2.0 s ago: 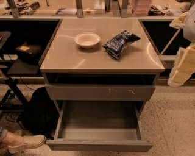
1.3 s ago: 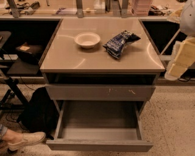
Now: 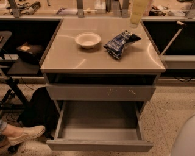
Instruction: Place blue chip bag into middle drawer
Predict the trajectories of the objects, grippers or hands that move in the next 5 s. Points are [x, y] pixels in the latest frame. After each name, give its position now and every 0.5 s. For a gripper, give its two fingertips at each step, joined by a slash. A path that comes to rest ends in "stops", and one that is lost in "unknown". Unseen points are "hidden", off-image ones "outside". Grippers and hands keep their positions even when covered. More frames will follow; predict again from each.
robot gripper: [133, 27]/[136, 0] [134, 27]/[138, 0] [144, 30]/[147, 0] [138, 38]/[143, 7] [133, 44]/[139, 15] [130, 48]/[134, 21] [121, 50]/[121, 26] [118, 50]/[120, 26] [116, 51]/[118, 28] [115, 50]/[117, 29] [113, 48]/[116, 31]

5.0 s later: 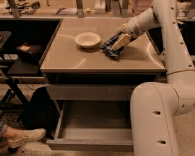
blue chip bag: [117, 44] [117, 44] [116, 44] [117, 44] [132, 32] [146, 19] [150, 12] [161, 22] [171, 35] [179, 49] [182, 67]
robot gripper: [113, 48]/[116, 31] [112, 46]/[114, 34] [111, 45]/[113, 35] [112, 45]/[114, 35] [125, 32]/[128, 22] [139, 17]/[143, 7] [142, 10]/[146, 1] [153, 21]/[158, 8] [163, 34]/[168, 19] [172, 48]/[178, 32] [174, 65]/[180, 49]

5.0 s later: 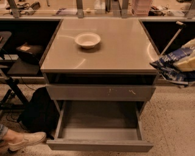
blue chip bag: [182, 67] [165, 89] [135, 106] [135, 106] [133, 117] [128, 130] [119, 134] [112, 129] [104, 127] stops
robot gripper: [174, 65]/[180, 49] [157, 88]/[163, 73] [129, 105]/[134, 93] [129, 104]/[134, 92] [127, 116]/[132, 104] [123, 129]/[128, 118] [114, 133]/[120, 124] [107, 128]/[113, 121] [98, 125]/[105, 119] stops

